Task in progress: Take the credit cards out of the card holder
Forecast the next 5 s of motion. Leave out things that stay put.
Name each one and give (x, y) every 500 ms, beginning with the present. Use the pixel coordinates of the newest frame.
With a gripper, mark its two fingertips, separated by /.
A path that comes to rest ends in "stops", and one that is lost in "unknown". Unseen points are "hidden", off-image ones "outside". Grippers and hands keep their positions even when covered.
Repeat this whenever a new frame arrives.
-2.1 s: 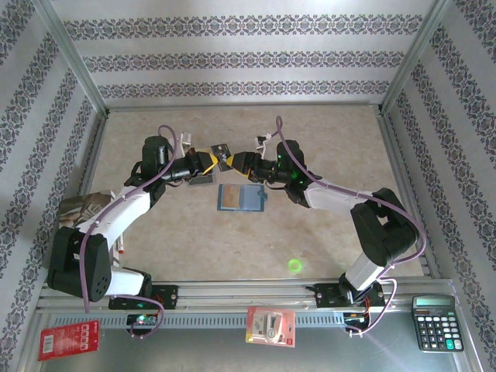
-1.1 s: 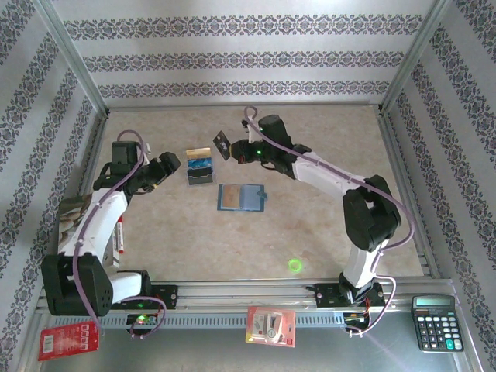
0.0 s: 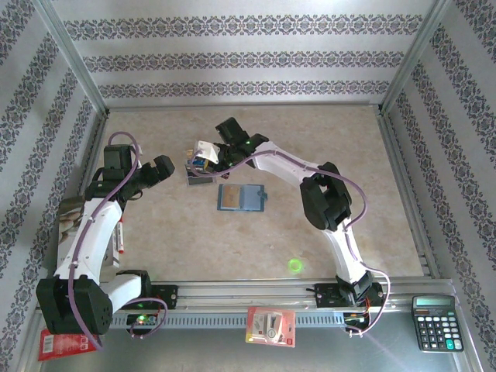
robot's left gripper: (146, 179)/(169, 166) (147, 180)/(170, 167) (147, 180)/(170, 168) (148, 180)/(171, 168) (151, 182)/(174, 169) (155, 183)/(176, 171) (163, 185)/(182, 173) (187, 191)/(202, 182) (217, 201)/(223, 198) (228, 200)/(230, 200) (228, 202)/(229, 201)
robot's right gripper: (207, 168)/(207, 168) (206, 169)/(206, 169) (207, 170)/(207, 167) (214, 165)/(217, 157) (235, 181)/(247, 178) (229, 196)/(244, 195) (236, 200)/(251, 198) (240, 199)/(252, 198) (241, 198)/(252, 198) stops

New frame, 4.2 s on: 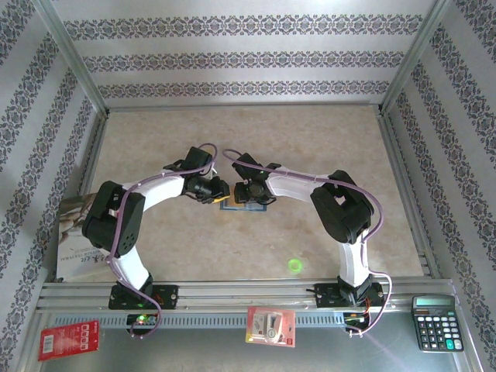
gold credit card: (236, 196) (237, 196) (237, 196) (237, 196) (237, 196) (237, 195) (232, 195) (243, 195) (249, 194) stops
robot's left gripper: (224, 198)/(229, 196) (228, 202)/(229, 201) (228, 202)/(229, 201) (225, 198)/(230, 196) (228, 201)/(232, 200) (232, 199)/(232, 199) (229, 198)/(232, 196) (242, 193)/(253, 187) (229, 189)/(241, 182) (227, 195)/(234, 190) (225, 197)/(233, 193)
robot's right gripper: (241, 198)/(252, 198) (242, 197)/(250, 197) (244, 200)/(249, 200) (246, 201)/(249, 201) (246, 201)/(249, 201) (245, 200)/(250, 200) (247, 182)/(255, 183) (264, 176)/(271, 178) (258, 179)/(264, 180) (246, 191)/(250, 192) (251, 193)/(255, 194)

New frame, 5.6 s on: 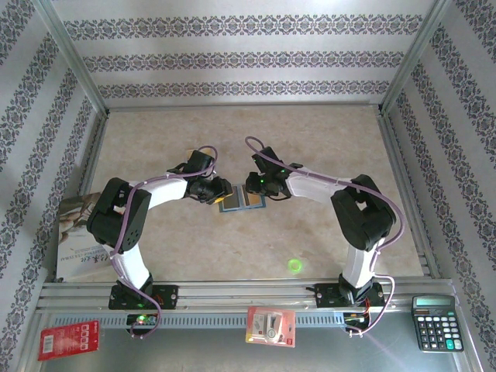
robot's left gripper: (224, 197)/(231, 194) (224, 198)/(231, 194) (224, 198)/(231, 194) (231, 194)/(237, 191) (240, 194)/(243, 193) (241, 195)/(244, 193) (243, 194)/(246, 193) (243, 195)/(245, 193) (243, 195)/(245, 194) (244, 195)/(245, 194) (240, 194)/(240, 194)
robot's right gripper: (249, 187)/(255, 188) (256, 192)/(262, 194) (267, 188)/(273, 189) (259, 185)/(265, 186) (255, 194)/(260, 195) (255, 195)/(260, 196) (255, 195)/(259, 196) (260, 195)/(265, 196) stops

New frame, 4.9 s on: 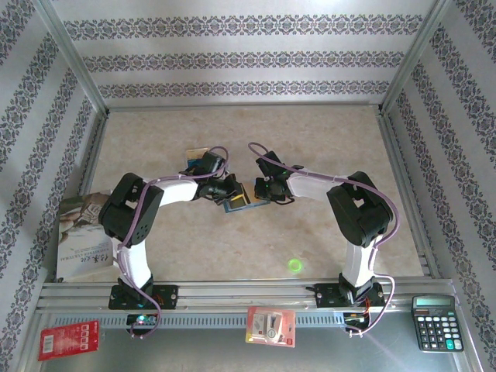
gold credit card: (253, 191) (241, 194) (228, 190) (231, 173) (243, 159) (244, 156) (240, 149) (237, 149) (227, 156) (208, 157) (204, 150)
robot's left gripper: (242, 194)/(242, 194) (236, 195)/(236, 195) (221, 193)/(221, 193) (226, 170)/(226, 170) (236, 160)/(236, 160) (235, 161)/(236, 158) (233, 149)/(235, 142) (231, 145)/(232, 144) (221, 156)/(221, 156) (206, 151)/(206, 151) (207, 147)/(207, 147)
robot's right gripper: (260, 194)/(264, 195) (259, 188)/(264, 189) (251, 182)/(258, 184) (244, 163)/(254, 168) (243, 152)/(250, 157) (246, 153)/(246, 153) (240, 145)/(240, 145) (241, 144)/(241, 144) (253, 150)/(257, 159) (264, 159)/(272, 171) (277, 160)/(287, 173)

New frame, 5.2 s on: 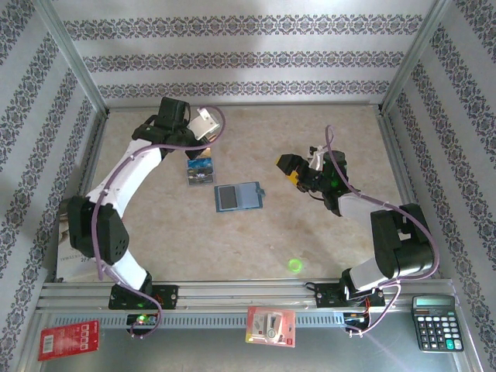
robot's left gripper: (207, 142)/(207, 142) (206, 152)/(206, 152) (204, 151)/(204, 151) (198, 150)/(198, 150) (199, 147)/(199, 147) (199, 144)/(200, 149) (188, 131)/(197, 143) (158, 148)/(184, 147) (147, 181)/(172, 171) (159, 186)/(181, 175) (173, 193)/(192, 180)
robot's right gripper: (276, 162)/(286, 174) (275, 163)/(285, 176) (274, 162)/(284, 175) (271, 164)/(282, 177) (271, 164)/(282, 177) (271, 164)/(282, 177) (259, 171)/(275, 182) (229, 188)/(253, 188) (227, 198)/(247, 195) (231, 202)/(249, 199) (235, 202)/(250, 200)

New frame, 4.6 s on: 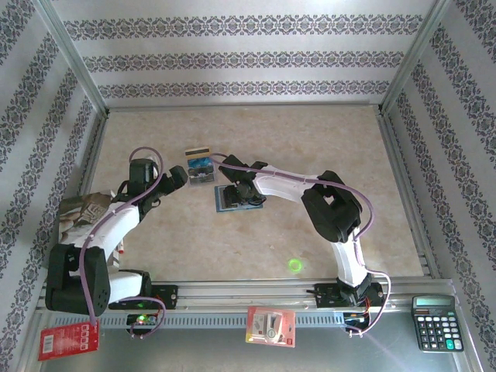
blue card holder: (239, 197) (239, 197) (239, 197) (239, 197) (239, 197) (236, 198) (233, 198) stops
robot's left gripper: (161, 186)/(182, 174) (177, 193)/(195, 179) (213, 192)/(220, 186) (222, 194)/(226, 192) (222, 195)/(226, 192) (226, 195)/(229, 193) (224, 193)/(224, 193) (222, 194)/(226, 193) (232, 194)/(241, 190) (215, 191)/(224, 186) (218, 193)/(224, 188)
robot's right gripper: (232, 202)/(250, 199) (236, 201)/(250, 200) (238, 201)/(250, 200) (239, 200)/(249, 200) (241, 200)/(248, 200) (241, 200)/(248, 200) (239, 196)/(248, 196) (247, 186)/(256, 187) (252, 182)/(262, 184) (239, 185)/(245, 186) (238, 199)/(243, 199)

